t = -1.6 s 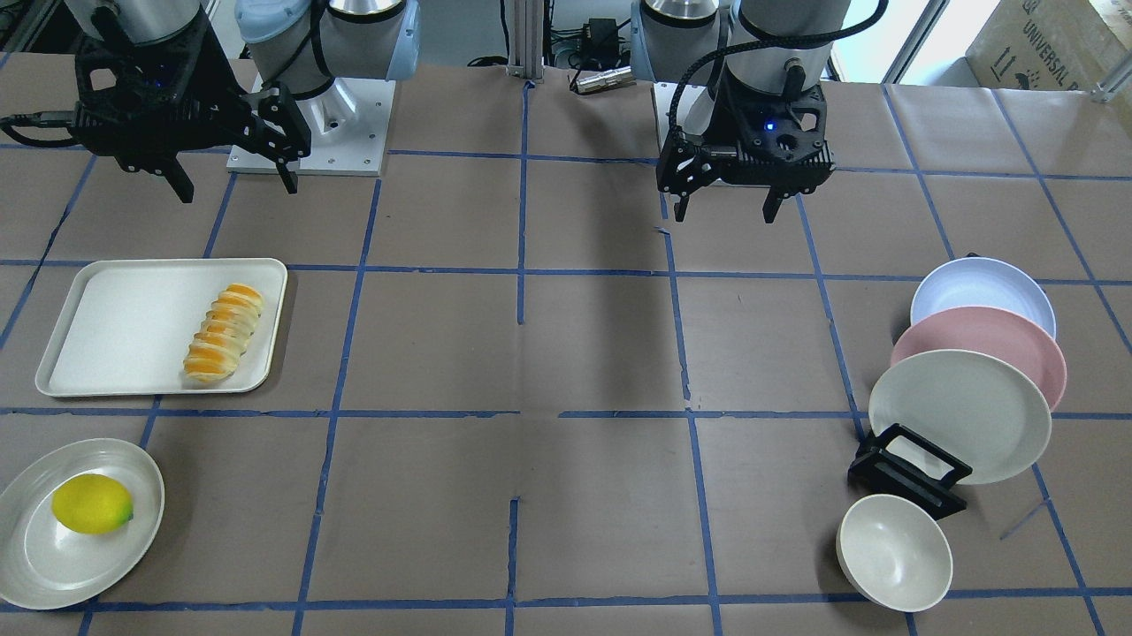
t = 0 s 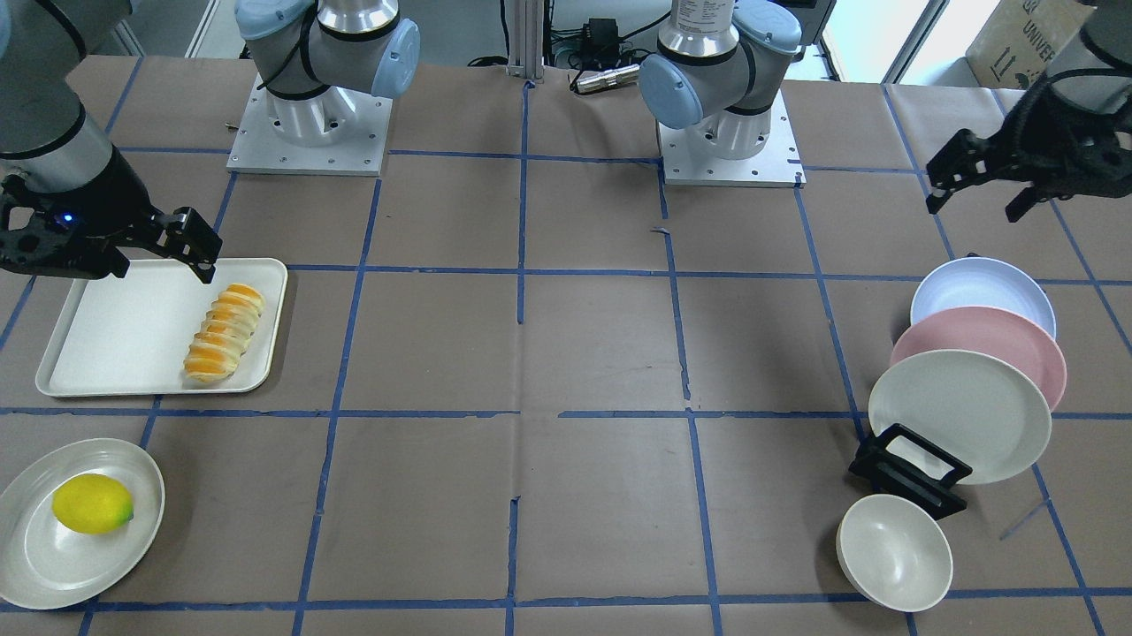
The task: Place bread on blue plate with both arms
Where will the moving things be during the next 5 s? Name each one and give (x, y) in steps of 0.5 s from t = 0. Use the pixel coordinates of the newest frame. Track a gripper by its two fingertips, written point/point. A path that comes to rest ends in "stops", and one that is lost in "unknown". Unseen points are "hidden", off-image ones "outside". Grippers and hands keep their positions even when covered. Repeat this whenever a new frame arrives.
striped bread loaf: (225, 332) (225, 332) (225, 332) (226, 332) (228, 331) (230, 330) (216, 330) (201, 329) (211, 341) (232, 360) (245, 374)
blue plate: (983, 307) (983, 307) (983, 307) (983, 307) (982, 305) (993, 294) (963, 256) (925, 219) (806, 251) (647, 319) (551, 368)
robot's left gripper: (1000, 218)/(927, 211) (1081, 236)/(1019, 216) (1089, 323)/(1036, 293) (1063, 361)/(1017, 331) (1044, 361)/(1008, 337) (1052, 337)/(1046, 334) (1092, 267)/(1088, 265) (1029, 231)/(1026, 229) (870, 293)/(866, 291) (699, 349)/(694, 348) (615, 393)/(611, 392)
robot's right gripper: (212, 277)/(132, 272) (215, 291)/(145, 281) (232, 326)/(168, 316) (245, 355)/(186, 346) (259, 348)/(201, 340) (251, 347)/(198, 339) (231, 347)/(219, 345) (211, 345)/(201, 343) (201, 356)/(192, 355) (233, 377)/(224, 378) (252, 392)/(243, 393)

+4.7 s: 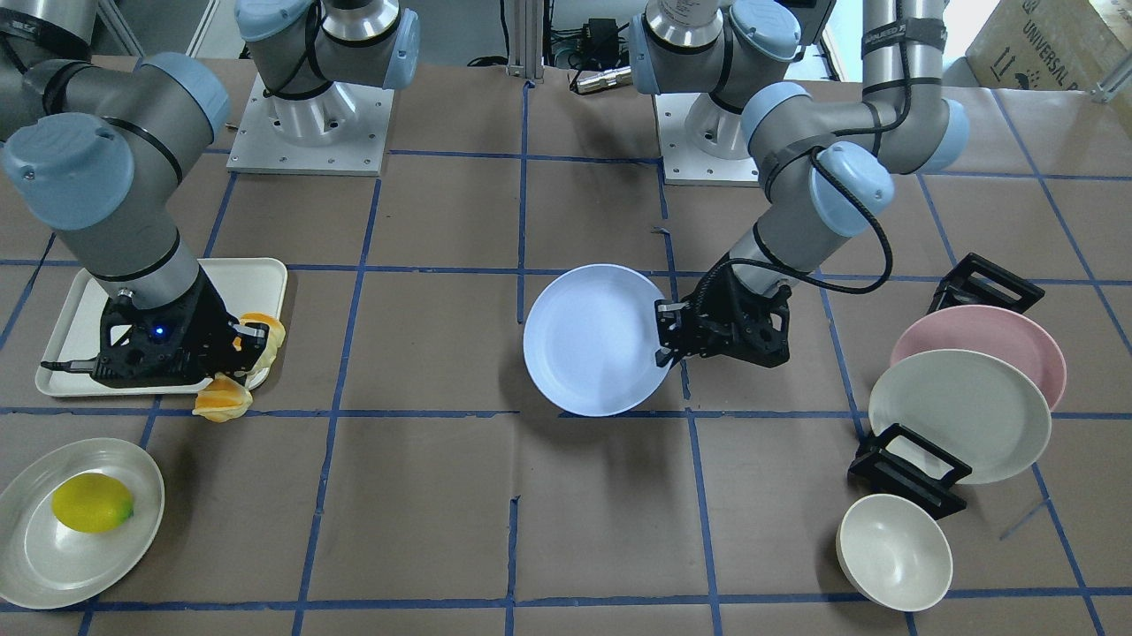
striped bread loaf: (239, 366) (248, 378) (313, 378) (387, 376) (431, 381) (472, 387) (502, 392) (512, 395) stops
blue plate: (598, 339) (530, 381) (520, 392) stops
robot's left gripper: (665, 363)/(661, 362) (601, 403)/(595, 402) (626, 412)/(583, 403) (749, 412)/(689, 391) (898, 346)/(830, 326) (941, 281)/(865, 260) (855, 278)/(780, 257) (831, 280)/(757, 260) (814, 270)/(739, 257) (825, 262)/(743, 257) (814, 243)/(735, 239)
robot's right gripper: (240, 384)/(231, 384) (253, 396)/(243, 397) (300, 397)/(291, 397) (388, 391)/(380, 391) (456, 396)/(448, 396) (502, 403)/(494, 403) (506, 401)/(497, 402) (527, 398)/(480, 401) (522, 395)/(456, 398) (426, 375)/(351, 375) (336, 263)/(251, 261)

